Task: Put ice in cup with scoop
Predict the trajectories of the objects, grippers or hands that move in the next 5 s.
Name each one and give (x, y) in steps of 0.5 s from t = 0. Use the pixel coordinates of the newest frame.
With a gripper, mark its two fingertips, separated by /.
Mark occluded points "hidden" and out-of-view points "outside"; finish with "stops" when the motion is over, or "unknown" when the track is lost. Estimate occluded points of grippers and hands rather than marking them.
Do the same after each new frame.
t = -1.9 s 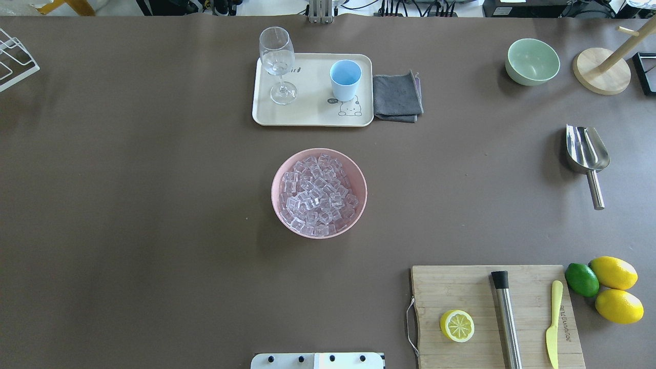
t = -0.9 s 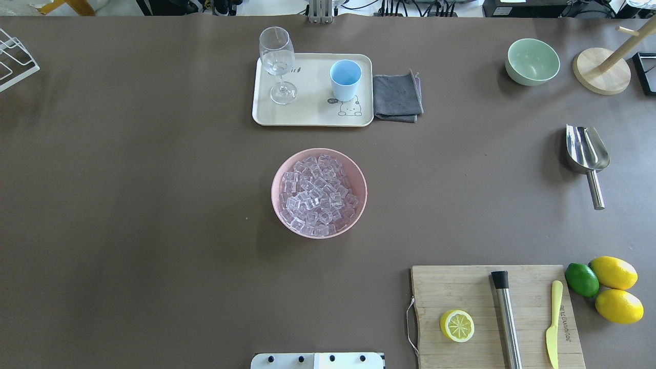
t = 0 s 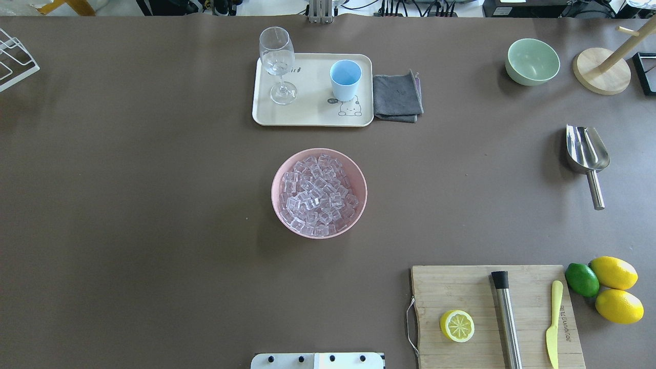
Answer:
metal scoop: (588, 160) (588, 160) (588, 160) (588, 160) (588, 160) (588, 160) (588, 160) (588, 159) (587, 159) (576, 156) (556, 150)
robot's left gripper: outside outside (54, 120)/(63, 156) (129, 150)/(131, 187) (165, 162)/(163, 200) (195, 176)/(192, 214) (220, 173)/(217, 210) (233, 171)/(230, 208) (240, 169)/(240, 206) (256, 171)/(257, 207) (272, 171)/(274, 208)
robot's right gripper: outside outside outside (620, 172)/outside (597, 181)/(636, 187) (588, 183)/(625, 188) (579, 189)/(613, 194) (578, 194)/(600, 196) (583, 194)/(591, 195) (579, 193)/(588, 194) (562, 190)/(570, 188)

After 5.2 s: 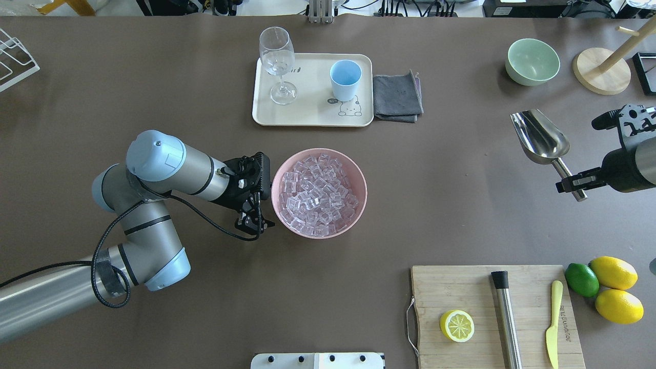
metal scoop: (546, 148) (532, 152) (517, 158) (498, 148) (476, 142) (447, 152) (421, 155) (403, 175) (391, 179) (379, 179) (366, 180)
robot's right gripper: (557, 188)/(565, 186) (554, 193)/(560, 188) (556, 194)/(560, 187) (542, 174)/(546, 166) (530, 166)/(533, 157) (500, 172)/(502, 162) (468, 168)/(470, 157) (445, 184)/(446, 173) (436, 189)/(438, 178) (427, 182)/(428, 171) (415, 181)/(416, 170)

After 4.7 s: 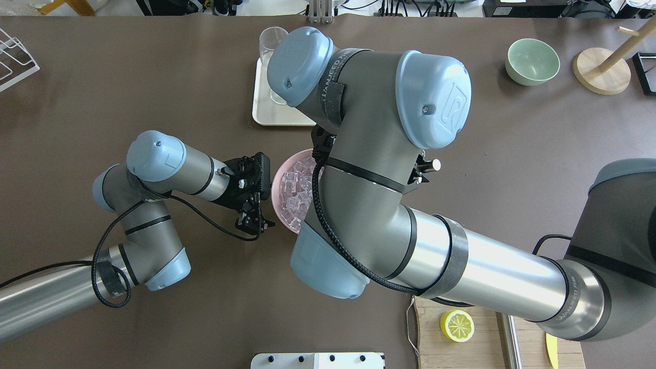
metal scoop: (375, 178) (362, 181) (348, 183) (343, 185) (342, 188) (340, 190) (339, 189) (338, 187) (337, 186) (336, 185) (335, 190)
portion of clear ice cubes: (317, 191) hidden hidden hidden hidden (299, 184) (298, 183) (296, 182) (296, 181) (295, 181) (302, 187)
robot's right gripper: (424, 180)/(426, 169) (410, 184)/(411, 173) (389, 190)/(390, 179) (383, 191)/(383, 181) (389, 196)/(390, 187) (384, 197)/(385, 188) (384, 199)/(386, 190) (382, 199)/(383, 190) (382, 201)/(384, 192) (377, 200)/(379, 191) (375, 203)/(377, 194)

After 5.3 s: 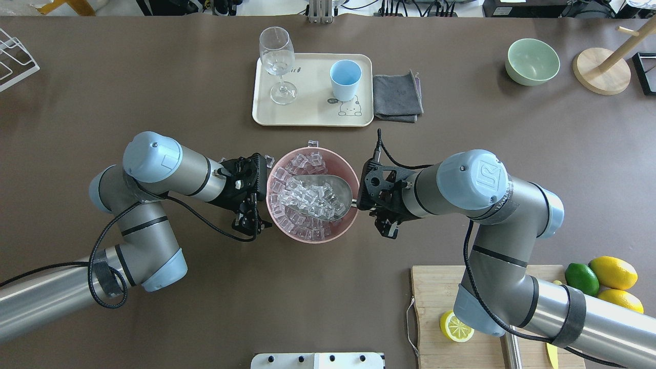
metal scoop: (332, 199) (328, 206) (344, 184) (374, 138) (384, 94) (390, 84) (392, 82) (392, 85) (392, 86) (391, 84) (390, 72)
portion of clear ice cubes: (309, 198) (310, 204) (325, 182) (357, 133) (370, 87) (373, 76) (375, 75) (378, 81) (379, 83) (377, 81) (366, 68)
robot's left gripper: (272, 172)/(274, 208) (272, 171)/(274, 208) (272, 171)/(274, 208) (272, 170)/(273, 206) (257, 172)/(258, 210) (232, 160)/(232, 198) (211, 152)/(214, 193) (182, 149)/(189, 189) (116, 129)/(133, 163) (3, 104)/(29, 126) outside
robot's right gripper: (372, 213)/(374, 205) (372, 223)/(373, 214) (388, 208)/(390, 200) (413, 168)/(417, 160) (417, 131)/(423, 125) (413, 114)/(420, 108) (417, 115)/(424, 110) (417, 114)/(423, 109) (421, 116)/(427, 110) (424, 111)/(430, 104) (419, 96)/(425, 90)

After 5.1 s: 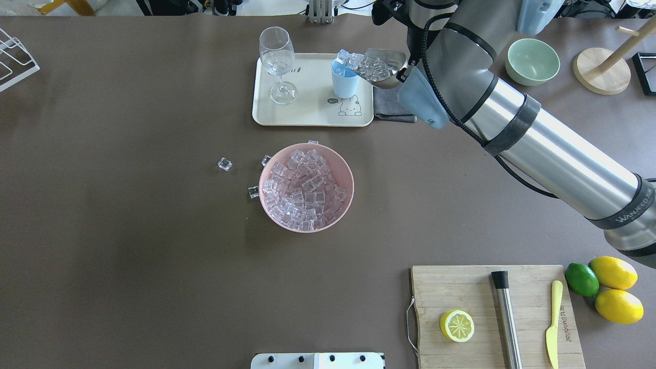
metal scoop: (390, 71) (390, 71) (394, 74) (414, 84) (483, 101) (560, 123) (590, 139) (604, 147) (609, 151) (606, 151) (597, 160)
portion of clear ice cubes: (364, 66) (355, 69) (350, 70) stops
robot's right gripper: (418, 95)/(424, 89) (419, 95)/(425, 89) (427, 94)/(433, 87) (442, 103)/(448, 96) (518, 127)/(525, 122) (576, 161)/(585, 158) (609, 180)/(618, 180) (612, 185)/(621, 186) (614, 190)/(622, 190) (609, 188)/(618, 188) (603, 193)/(616, 193)

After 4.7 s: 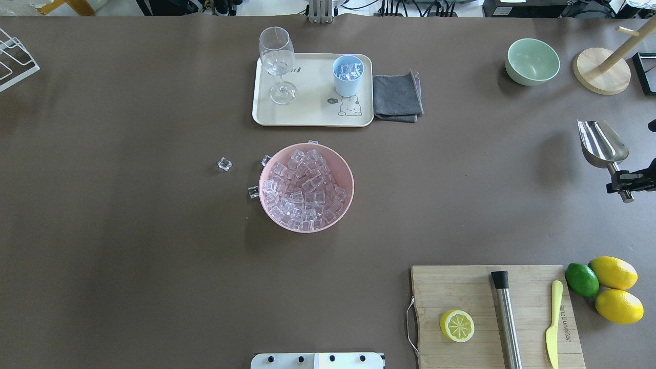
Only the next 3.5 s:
metal scoop: (604, 153) (594, 164) stops
robot's right gripper: (608, 189)/(616, 189) (598, 192)/(622, 193) (600, 187)/(637, 187) outside outside outside outside outside

